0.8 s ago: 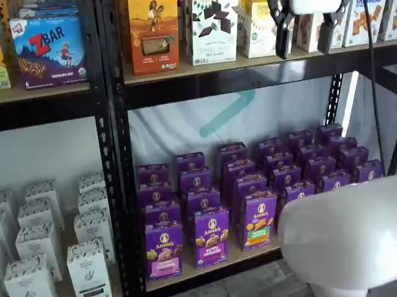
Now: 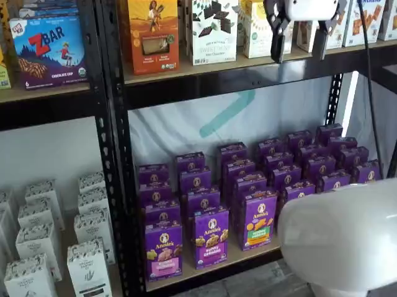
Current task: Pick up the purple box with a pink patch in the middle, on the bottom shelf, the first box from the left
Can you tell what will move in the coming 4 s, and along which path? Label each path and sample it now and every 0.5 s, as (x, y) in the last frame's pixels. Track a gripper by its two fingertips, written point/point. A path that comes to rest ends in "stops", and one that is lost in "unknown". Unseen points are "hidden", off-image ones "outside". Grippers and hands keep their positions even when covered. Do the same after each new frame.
white gripper with black fingers: (279, 63)/(321, 59) (269, 88)/(309, 84) (260, 112)/(298, 108) (251, 137)/(287, 132) (243, 163)/(277, 158) (235, 189)/(267, 184) (228, 205)/(258, 199) (219, 220)/(248, 213) (210, 228)/(238, 222)

